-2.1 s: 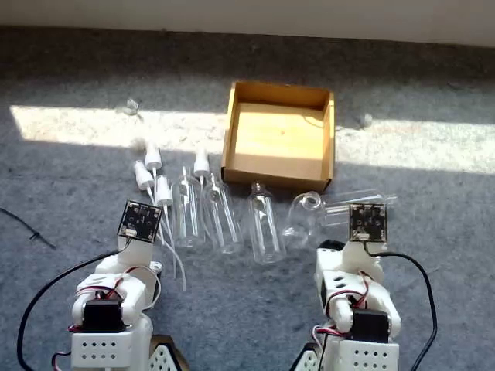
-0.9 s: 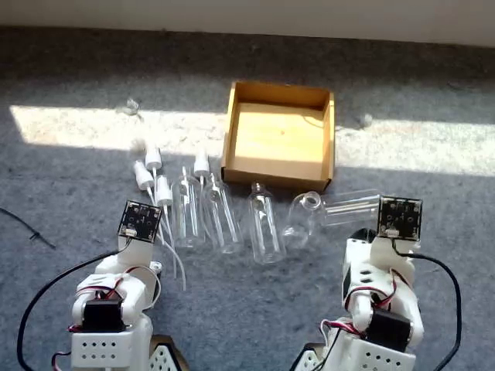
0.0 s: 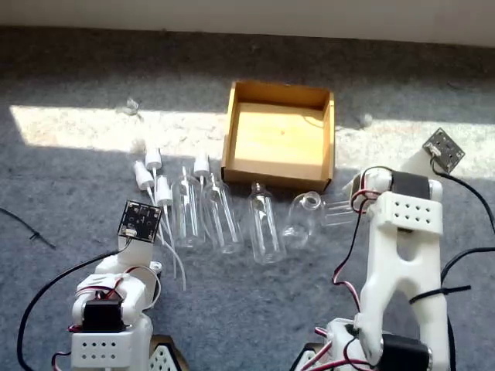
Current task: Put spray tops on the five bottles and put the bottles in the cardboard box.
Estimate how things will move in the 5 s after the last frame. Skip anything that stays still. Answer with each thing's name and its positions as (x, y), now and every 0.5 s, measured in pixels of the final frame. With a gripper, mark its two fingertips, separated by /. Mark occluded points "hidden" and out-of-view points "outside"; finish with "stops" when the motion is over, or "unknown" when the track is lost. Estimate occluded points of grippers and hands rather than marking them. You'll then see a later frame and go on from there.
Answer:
clear plastic bottle: (356, 207) (356, 208) (357, 209) (365, 206) (381, 195) (404, 193) (417, 194) stops
right gripper: (370, 196)/(381, 209) (368, 193)/(386, 218) (371, 195)/(388, 222) (378, 192)/(394, 217) (392, 178)/(410, 200) (397, 177)/(424, 186) (401, 178)/(434, 182) (406, 179)/(440, 185) (394, 193)/(436, 195) (391, 196)/(435, 198) (396, 188)/(435, 194)

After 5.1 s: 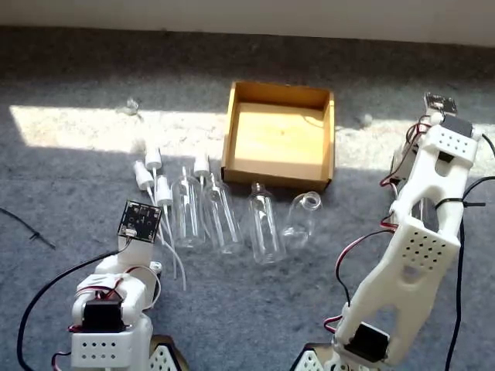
clear plastic bottle: (418, 197) (418, 197) (418, 197) (410, 195) (412, 168) (404, 157) (387, 170) hidden hidden hidden hidden
white spray top with tube: (155, 173) (155, 173) (155, 173) (155, 173) (155, 173) (155, 173) (155, 173) (155, 173) (155, 174) (155, 175) (148, 152)
left gripper: (133, 261)/(139, 262) (133, 261)/(139, 262) (133, 261)/(139, 262) (133, 261)/(139, 262) (130, 259)/(137, 260) (104, 243)/(114, 244) (81, 193)/(98, 195) (126, 151)/(150, 154) (142, 153)/(165, 154) (146, 157)/(165, 158) (138, 132)/(161, 134)
right gripper: (397, 185)/(435, 193) (395, 190)/(433, 195) (393, 193)/(433, 195) (390, 189)/(426, 192) (399, 151)/(435, 157) (394, 129)/(432, 135) (365, 168)/(405, 171) (353, 216)/(391, 217) (345, 215)/(383, 214) (341, 215)/(380, 213) (334, 204)/(373, 200)

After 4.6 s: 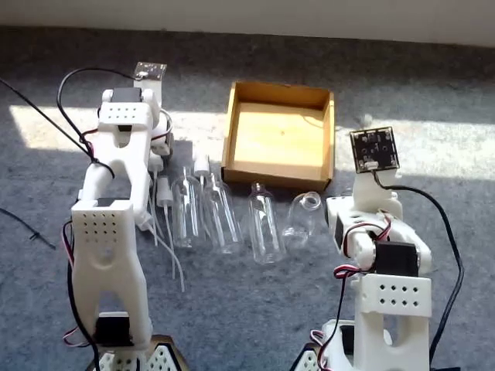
clear plastic bottle: hidden hidden hidden (331, 201) (284, 229) (277, 247) (281, 247) (286, 243) (286, 240) stops
white spray top with tube: (155, 175) (147, 146) (138, 117) (140, 109) (166, 147) (248, 130) (257, 117) (244, 108) (261, 121) (266, 125) (267, 126)
clear plastic bottle: (302, 220) (299, 218) (296, 215) stops
left gripper: (147, 158)/(165, 159) (136, 126)/(159, 128) (124, 94)/(154, 97) (124, 84)/(161, 88) (142, 119)/(194, 131) (235, 99)/(278, 114) (246, 88)/(284, 101) (231, 82)/(268, 93) (251, 96)/(287, 108) (256, 100)/(293, 111) (258, 101)/(295, 113)
right gripper: (341, 215)/(380, 213) (332, 201)/(371, 197) (323, 187)/(362, 182) (306, 182)/(345, 172) (253, 219)/(285, 196) (245, 239)/(273, 213) (250, 238)/(278, 214) (256, 234)/(284, 211) (256, 230)/(284, 208) stops

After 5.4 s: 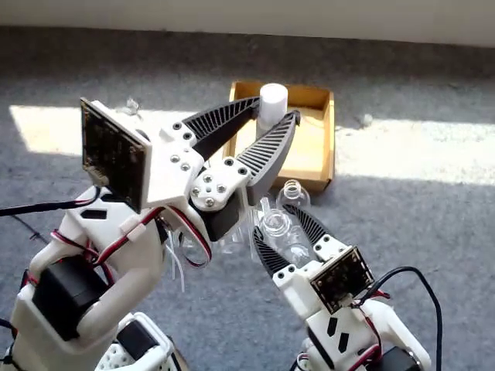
clear plastic bottle: (286, 239) (287, 228) (287, 212) (287, 206) (288, 207) (295, 209) (295, 209) (313, 178) (331, 147) (342, 119) (325, 103)
white spray top with tube: (268, 128) (282, 151) (284, 177) (281, 185) (278, 179) (292, 179) (292, 177) (312, 144) (332, 111) (345, 81) (329, 66)
left gripper: (260, 101)/(297, 114) (276, 128)/(308, 141) (275, 157)/(302, 170) (271, 165)/(296, 179) (260, 157)/(305, 178) (238, 157)/(280, 181) (242, 119)/(286, 141) (209, 138)/(250, 153) (176, 157)/(214, 166) (150, 172)/(186, 175) (152, 172)/(187, 175)
right gripper: (256, 228)/(285, 206) (259, 221)/(295, 198) (262, 202)/(299, 181) (264, 193)/(297, 174) (265, 195)/(302, 175) (270, 186)/(306, 170) (270, 186)/(306, 170) (290, 153)/(327, 143) (309, 121)/(349, 116) (322, 91)/(363, 91) (310, 77)/(347, 76)

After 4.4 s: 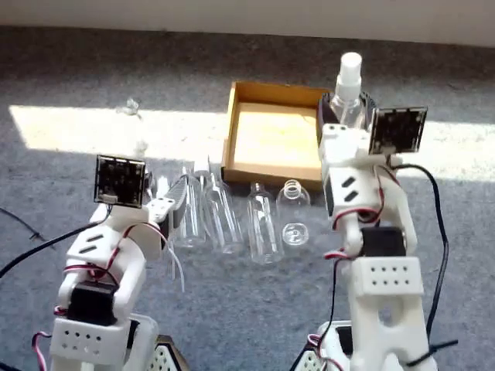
clear plastic bottle: (345, 122) (329, 106) (317, 90) (319, 87) (319, 91) (321, 100) (319, 112) stops
white spray top with tube: (348, 84) (333, 69) (322, 55) (326, 52) (327, 56) (330, 64) (327, 74) (325, 74) (325, 74) hidden hidden
right gripper: (325, 94)/(366, 94) (313, 80)/(350, 79) (305, 65)/(339, 64) (308, 62)/(342, 62) (308, 67)/(341, 67) (312, 68)/(345, 68) (312, 69)/(347, 70) (311, 69)/(349, 70) (311, 69)/(353, 70) (319, 44)/(364, 47) (327, 19)/(376, 24)

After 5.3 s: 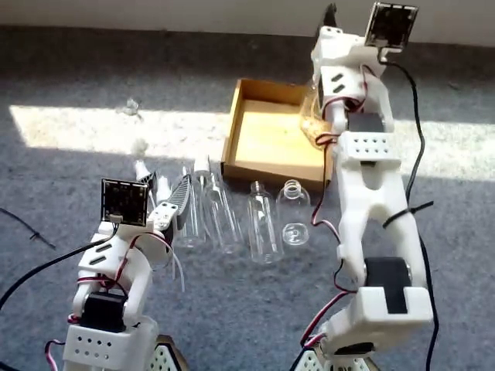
right gripper: (332, 5)/(383, 11) (328, 91)/(379, 94) (290, 189)/(344, 176) (278, 211)/(338, 188) (273, 197)/(335, 175) (275, 208)/(328, 188) (277, 216)/(333, 193) (274, 205)/(332, 183) (273, 204)/(330, 180) (271, 206)/(324, 183) (268, 206)/(316, 187)

